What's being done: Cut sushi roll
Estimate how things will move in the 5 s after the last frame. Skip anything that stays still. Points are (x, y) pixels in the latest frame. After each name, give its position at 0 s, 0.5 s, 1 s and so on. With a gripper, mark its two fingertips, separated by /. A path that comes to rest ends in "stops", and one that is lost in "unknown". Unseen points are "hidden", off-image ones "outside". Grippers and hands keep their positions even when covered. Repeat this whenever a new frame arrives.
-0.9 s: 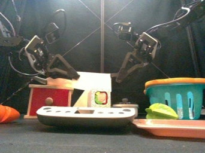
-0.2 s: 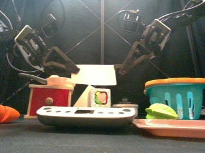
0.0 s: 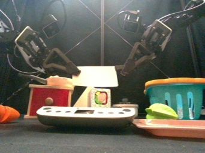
toy cleaver with cream blade: (96, 76) (95, 80) (95, 81) (95, 81) (95, 78) (95, 78) (95, 80) (95, 80) (95, 82) (94, 89) (94, 94)
left gripper: (80, 72)/(78, 73) (79, 75)/(78, 77) (80, 76)/(78, 78) (80, 77)/(78, 78) (79, 73)/(78, 74) (79, 73)/(78, 75) (79, 76)/(78, 77) (80, 76)/(78, 78) (80, 78)/(78, 80) (79, 85)/(77, 86) (78, 89)/(77, 90)
right gripper: (124, 75)/(121, 73) (123, 79)/(121, 77) (123, 81)/(121, 79) (123, 81)/(121, 79) (123, 78)/(121, 76) (123, 77)/(120, 76) (123, 79)/(120, 77) (123, 80)/(120, 78) (123, 82)/(121, 80) (124, 89)/(121, 88) (125, 95)/(122, 93)

